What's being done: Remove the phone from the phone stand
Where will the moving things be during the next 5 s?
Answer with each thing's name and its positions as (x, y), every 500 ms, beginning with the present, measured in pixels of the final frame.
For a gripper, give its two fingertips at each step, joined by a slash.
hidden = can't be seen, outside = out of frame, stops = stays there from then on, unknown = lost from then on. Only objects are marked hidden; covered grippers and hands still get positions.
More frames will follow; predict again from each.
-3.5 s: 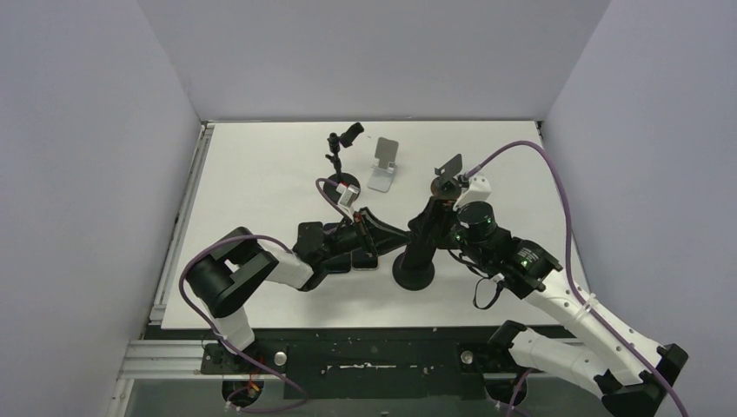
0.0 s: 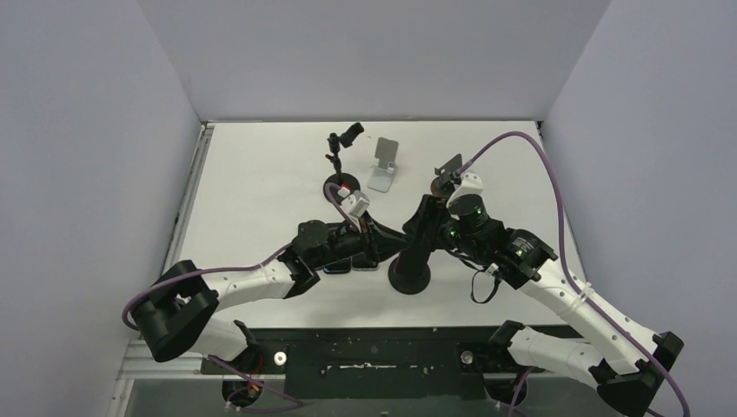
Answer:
black phone with purple edge: (423, 229) (416, 236) (410, 242) (415, 234) (416, 227) (411, 225) (405, 223) stops
robot's left gripper: (407, 239)/(409, 241) (406, 236)/(406, 238) (404, 231)/(404, 232) (408, 237)/(409, 239) (405, 235)/(408, 238) (396, 230)/(400, 232) (396, 231)/(399, 233) stops
robot's right gripper: (408, 227)/(433, 229) (410, 228)/(432, 229) (423, 232)/(425, 232) (406, 228)/(436, 227) (400, 226)/(437, 229) (397, 223)/(435, 228) (392, 216)/(430, 218) (393, 220)/(421, 220) stops

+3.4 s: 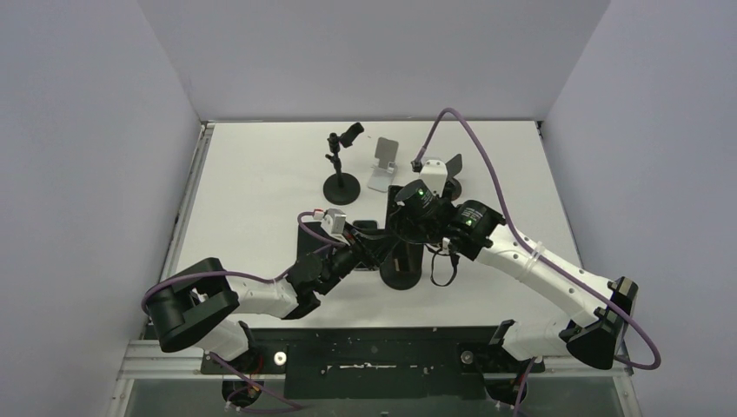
black phone with purple edge: (402, 222) (402, 222) (403, 222) (403, 222) (403, 222) (403, 222) (406, 224) (410, 228) (412, 231) stops

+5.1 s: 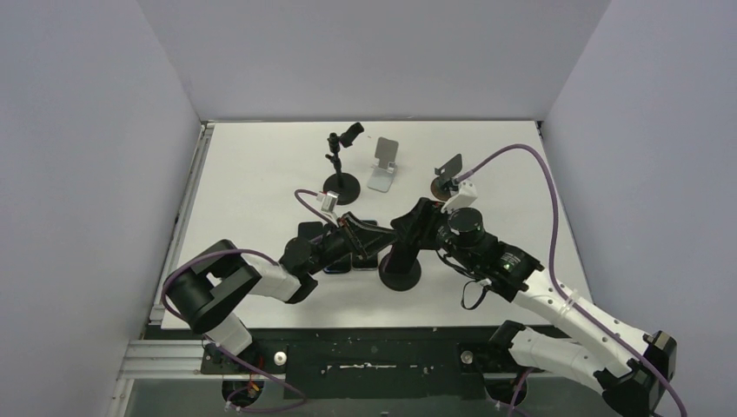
black phone with purple edge: (412, 234) (408, 232) (404, 230) (405, 232) (406, 235) (403, 240) (397, 246) (399, 247) (405, 247) stops
black round-base clamp phone stand: (402, 259) (402, 264) (402, 268) (401, 267) (401, 266) (400, 270) (400, 274) (404, 276) (408, 275) stops
robot's left gripper: (397, 232)/(398, 234) (390, 228)/(396, 239) (392, 234)/(398, 242) (391, 237)/(393, 241) (395, 237)/(395, 239) (395, 237)/(396, 239) (394, 235)/(394, 236) (394, 236)/(395, 238) (395, 243)/(397, 247) (385, 236)/(394, 258) (355, 232)/(371, 254)
robot's right gripper: (395, 223)/(417, 225) (389, 225)/(412, 228) (388, 227)/(412, 229) (387, 230)/(410, 231) (390, 229)/(412, 231) (392, 230)/(412, 232) (395, 231)/(409, 231) (389, 232)/(413, 232) (393, 239)/(415, 237) (394, 239)/(417, 236) (398, 243)/(425, 238)

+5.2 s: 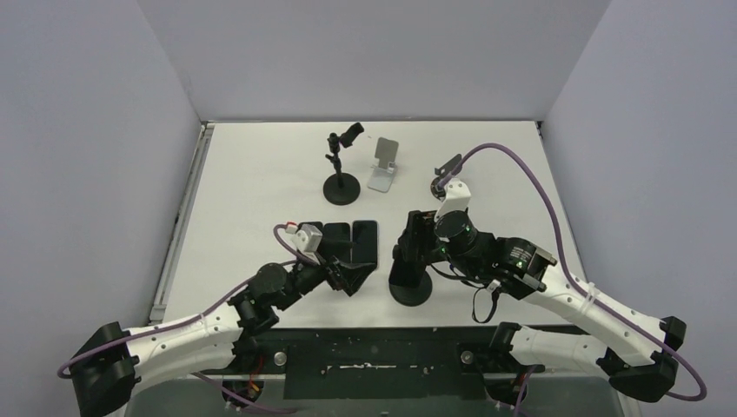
robot's left gripper: (354, 244)/(375, 263) (361, 275)/(382, 298) (389, 282)/(402, 300) (399, 284)/(410, 296) (396, 281)/(406, 292) (397, 281)/(405, 290) (401, 280)/(408, 287) (398, 279)/(415, 296) (370, 280)/(392, 301) (344, 266)/(372, 282) (321, 258)/(351, 268)
robot's right gripper: (403, 240)/(429, 235) (407, 239)/(439, 233) (430, 237)/(461, 236) (409, 242)/(444, 242) (397, 243)/(434, 243) (401, 242)/(429, 243) (398, 242)/(426, 236) (394, 237)/(434, 228) (421, 256)/(458, 250) (401, 281)/(438, 266) (405, 282)/(444, 271)

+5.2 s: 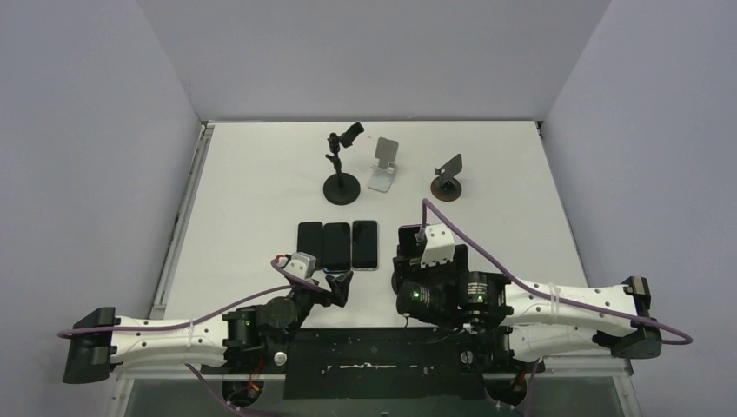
robot's left gripper: (321, 259)/(350, 270) (320, 260)/(350, 271) (323, 259)/(352, 269) (326, 256)/(355, 265) (342, 246)/(371, 255) (377, 242)/(396, 249) (403, 248)/(409, 254) stops

